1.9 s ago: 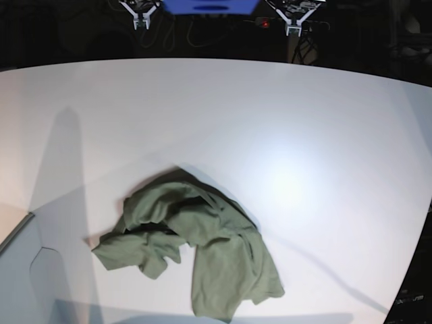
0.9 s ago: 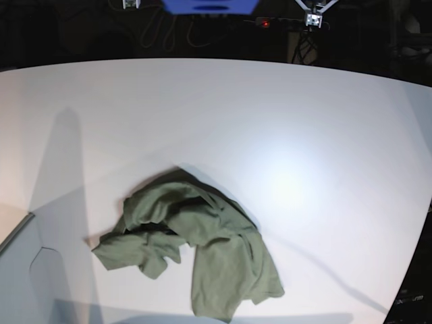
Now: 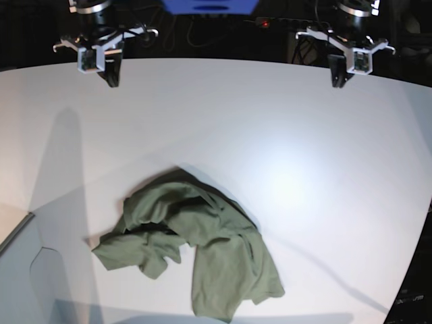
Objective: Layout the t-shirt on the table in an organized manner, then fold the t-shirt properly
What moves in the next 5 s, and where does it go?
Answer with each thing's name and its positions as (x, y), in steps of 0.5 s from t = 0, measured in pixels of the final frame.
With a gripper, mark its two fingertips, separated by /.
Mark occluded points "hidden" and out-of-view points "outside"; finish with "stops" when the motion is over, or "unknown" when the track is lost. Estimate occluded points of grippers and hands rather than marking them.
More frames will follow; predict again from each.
green t-shirt: (199, 241) (199, 241) (199, 241) (199, 241) (195, 225) (192, 209) (193, 190) (194, 185) stops
robot's left gripper: (338, 81)/(335, 81) (354, 93)/(318, 91) (368, 90)/(334, 90) (376, 90)/(342, 91) (376, 94)/(342, 95) (376, 109)/(343, 111) (373, 119)/(340, 122) (322, 167)/(286, 166) (267, 179)/(234, 178) (250, 181)/(218, 179) (228, 184)/(219, 184)
robot's right gripper: (117, 82)/(116, 82) (160, 142)/(139, 148) (197, 176)/(176, 186) (200, 184)/(181, 194) (202, 164)/(200, 165) (200, 118)/(198, 119) (213, 77)/(212, 78) (220, 65)/(205, 76) (221, 66)/(203, 79) (221, 63)/(202, 76) (219, 62)/(201, 75)

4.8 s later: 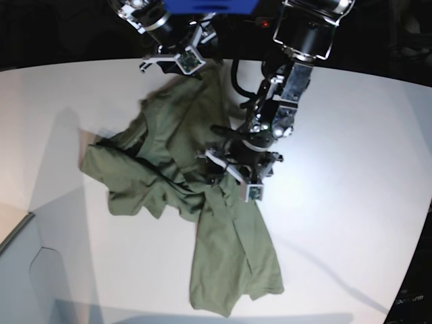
green t-shirt: (194, 185) (195, 185) (229, 168) (254, 155) (258, 152) (262, 149) (248, 149) (223, 156) (202, 174) (200, 171) (199, 172)
robot's left gripper: (237, 181)/(212, 180) (226, 190)/(225, 189) (319, 152)/(318, 152) (361, 117)/(360, 118) (363, 117)/(363, 117) (363, 113)/(362, 113) (372, 113)/(371, 114) (342, 113)/(341, 114) (316, 125)/(315, 126) (316, 124)/(296, 131) (322, 227)/(301, 237)
robot's right gripper: (220, 63)/(202, 75) (211, 62)/(193, 74) (207, 70)/(189, 81) (192, 113)/(172, 122) (190, 164)/(171, 172) (201, 173)/(181, 180) (139, 191)/(138, 191) (79, 237)/(78, 236) (55, 288)/(54, 288) (62, 265)/(52, 261) (72, 221)/(53, 215)

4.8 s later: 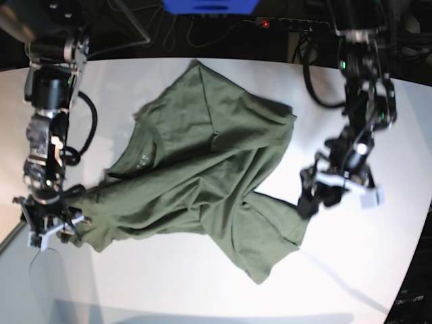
green t-shirt: (200, 171) (198, 172) (198, 172) (200, 173) (200, 173) (200, 173) (200, 173) (230, 167) (241, 163) stops
robot's left gripper: (326, 199)/(305, 208) (308, 241)/(289, 254) (293, 215)/(272, 225) (343, 195)/(326, 207) (332, 192)/(316, 206) (314, 201)/(296, 215) (304, 207)/(303, 207) (358, 176)/(358, 177) (364, 149)/(360, 155) (377, 149)/(366, 171) (379, 179)/(368, 201)
robot's right gripper: (66, 242)/(45, 236) (92, 191)/(69, 185) (99, 180)/(76, 174) (101, 180)/(77, 173) (101, 180)/(77, 174) (101, 174)/(78, 168) (101, 166)/(78, 160) (101, 173)/(78, 167) (116, 174)/(92, 170) stops

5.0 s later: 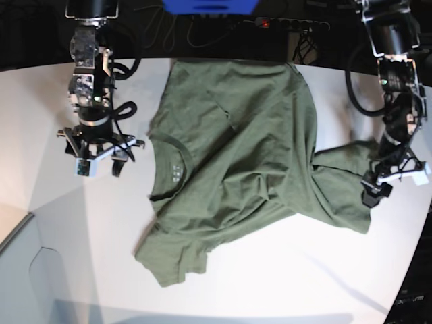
green t-shirt: (244, 162) (244, 162) (244, 162) (244, 162) (247, 159) (251, 155) (250, 163) (242, 181) (239, 185) stops
robot's left gripper: (379, 179)/(368, 201) (357, 172)/(349, 195) (352, 181)/(345, 205) (348, 205)/(348, 206) (379, 168)/(378, 168) (388, 125)/(388, 126) (391, 107)/(390, 107) (392, 132)/(391, 132) (382, 137)/(382, 138) (379, 132)/(379, 132) (378, 128)/(378, 128)
robot's right gripper: (117, 175)/(93, 170) (117, 174)/(93, 170) (116, 179)/(92, 174) (116, 182)/(92, 177) (150, 168)/(125, 168) (188, 129)/(163, 133) (169, 157)/(146, 162) (115, 200)/(93, 198) (131, 186)/(106, 186) (142, 136)/(117, 138) (148, 138)/(131, 141)

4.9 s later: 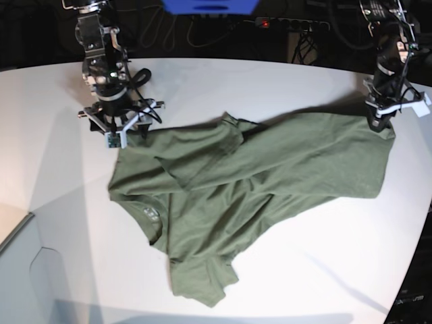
green t-shirt: (239, 184) (237, 194) (241, 220) (227, 296) (201, 295) (208, 254) (228, 215) (242, 186) (240, 234) (240, 232) (232, 219)
robot's left gripper: (378, 128)/(377, 128) (379, 143)/(379, 143) (356, 268)/(355, 268) outside outside (373, 223)/(372, 224) (370, 145)/(369, 145) outside outside (412, 310)/(412, 311) (388, 298)/(371, 316)
robot's right gripper: (143, 138)/(119, 140) (146, 153)/(143, 153) (105, 251)/(102, 251) outside outside (83, 219)/(81, 218) (94, 143)/(91, 143) (69, 189)/(66, 189) outside outside (108, 306)/(91, 300)

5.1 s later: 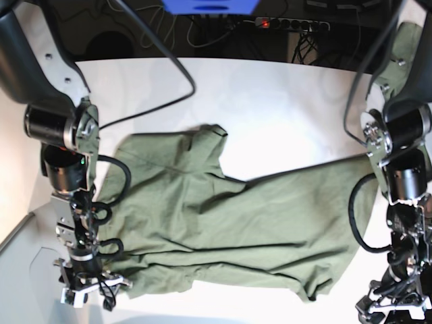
green t-shirt: (229, 217) (229, 217) (229, 217) (229, 217) (229, 217) (232, 215) (233, 213) (234, 211) (234, 212) (237, 255) (253, 304)
robot's left gripper: (390, 297)/(368, 319) (394, 213)/(367, 230) (394, 144)/(370, 161) (383, 158)/(360, 170) (371, 166)/(370, 167) (380, 169)/(379, 169) (398, 186)/(396, 187) (386, 165)/(385, 165) (410, 183)/(409, 184) (367, 308)/(365, 309) outside
robot's right gripper: (109, 307)/(87, 300) (106, 255)/(84, 250) (102, 185)/(83, 182) (118, 147)/(93, 145) (141, 147)/(116, 146) (137, 143)/(129, 142) (84, 187)/(82, 187) (90, 175)/(88, 175) (83, 203)/(82, 203) (85, 321)/(84, 321) outside

